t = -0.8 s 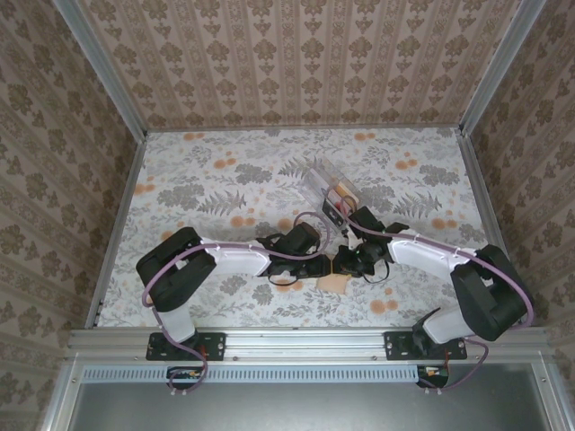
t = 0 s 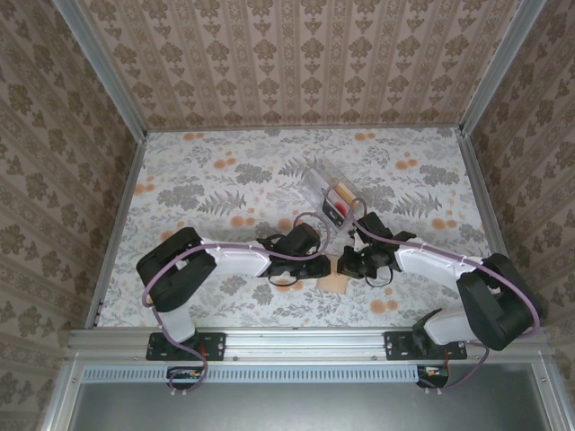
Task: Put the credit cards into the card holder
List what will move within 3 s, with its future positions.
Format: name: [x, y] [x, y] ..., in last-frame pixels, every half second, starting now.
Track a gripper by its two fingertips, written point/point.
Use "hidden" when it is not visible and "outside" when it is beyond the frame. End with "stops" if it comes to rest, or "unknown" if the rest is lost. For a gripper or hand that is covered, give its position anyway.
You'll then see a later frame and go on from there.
robot's left gripper: [320, 271]/[327, 271] [322, 268]/[331, 268] [288, 249]/[302, 248] [253, 246]/[275, 241] [215, 238]/[245, 230] [155, 218]/[188, 209] [165, 209]/[196, 206]
robot's right gripper: [338, 272]/[340, 272] [346, 254]/[355, 255] [392, 219]/[420, 224] [387, 216]/[415, 216] [389, 205]/[420, 207] [391, 200]/[423, 203] [391, 200]/[423, 203]

